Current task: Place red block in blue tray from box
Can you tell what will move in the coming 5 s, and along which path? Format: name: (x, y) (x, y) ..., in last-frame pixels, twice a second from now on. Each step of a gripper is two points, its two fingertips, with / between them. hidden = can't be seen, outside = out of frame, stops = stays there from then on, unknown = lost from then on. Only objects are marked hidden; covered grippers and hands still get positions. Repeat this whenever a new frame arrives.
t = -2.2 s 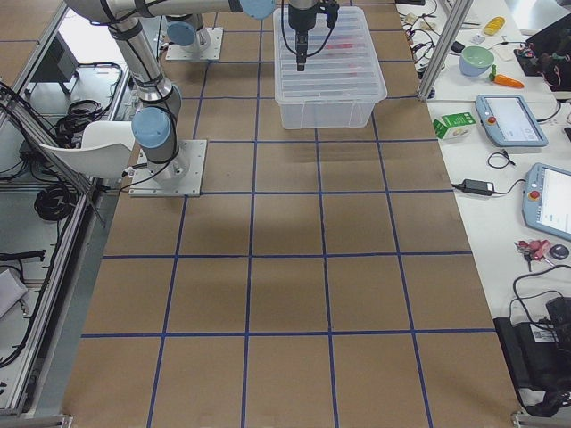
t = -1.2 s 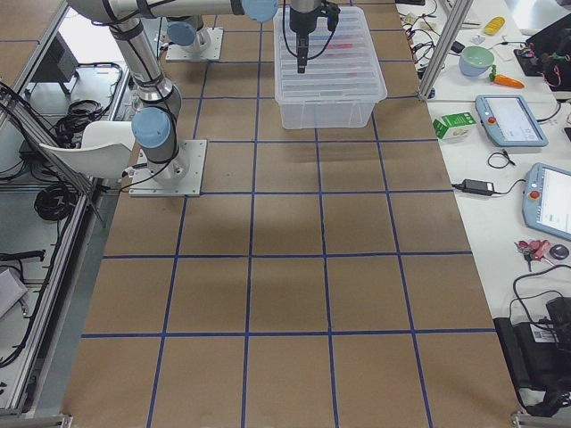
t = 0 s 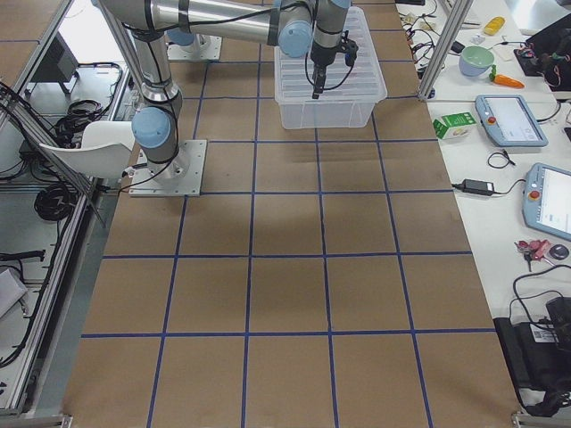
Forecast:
clear plastic box lid: (326, 52) (326, 52) (326, 52) (327, 53) (328, 63) (329, 74) (330, 83) (330, 88) stops
robot's left gripper: outside outside outside outside outside outside outside outside outside outside/(308, 9) (305, 14)/(306, 26)
robot's right gripper: (317, 81)/(316, 99) (327, 91)/(327, 109) (329, 96)/(329, 114) (333, 103)/(332, 121) (336, 114)/(334, 132) (337, 125)/(335, 143) (336, 134)/(335, 152) (335, 141)/(336, 160) (335, 144)/(336, 163) (335, 135)/(336, 154) (331, 117)/(332, 137)

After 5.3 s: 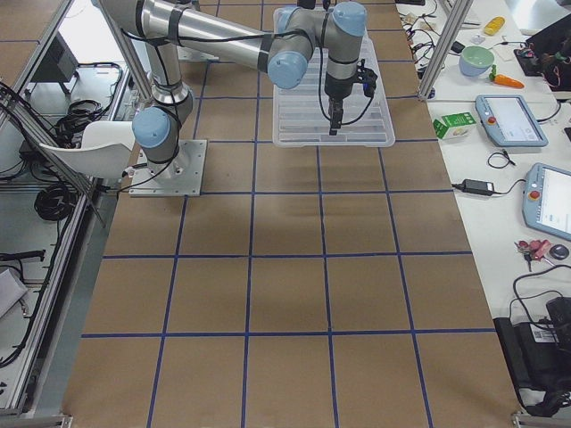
robot's left gripper: (302, 24)/(303, 36) (300, 35)/(301, 47) (299, 42)/(300, 54) (300, 46)/(301, 57) (301, 49)/(301, 54) (304, 42)/(304, 46) (306, 18)/(307, 23) outside outside outside/(309, 3) (310, 10)/(309, 14)
robot's right gripper: (332, 115)/(333, 134) (332, 115)/(333, 134) (331, 114)/(331, 134) (331, 112)/(331, 131) (331, 110)/(331, 129) (331, 108)/(331, 127) (330, 109)/(330, 128) (331, 113)/(331, 132) (332, 132)/(332, 151) (332, 145)/(334, 165) (331, 148)/(333, 168)

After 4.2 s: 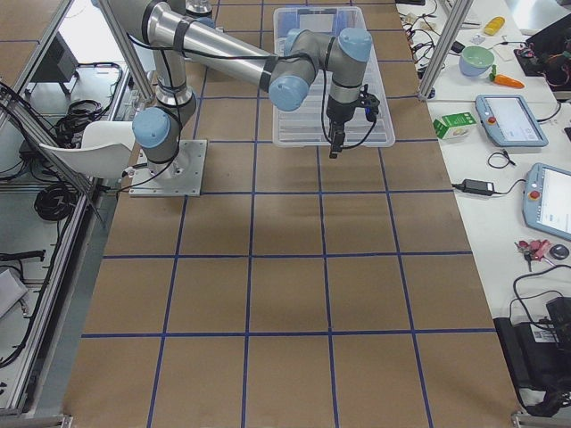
clear plastic box lid: (330, 90) (330, 90) (330, 90) (329, 88) (330, 84) (330, 80) (329, 72) (328, 61) (327, 54) stops
robot's left gripper: outside (310, 3)/(309, 7) (309, 13)/(309, 16) (312, 7)/(310, 14) outside outside outside outside outside outside outside
robot's right gripper: (332, 137)/(333, 157) (331, 147)/(334, 167) (331, 149)/(333, 168) (328, 150)/(329, 170) (329, 147)/(330, 167) (331, 139)/(331, 158) (330, 129)/(329, 148) (329, 117)/(327, 135) (328, 108)/(325, 125) (327, 105)/(324, 122) (328, 99)/(326, 116)

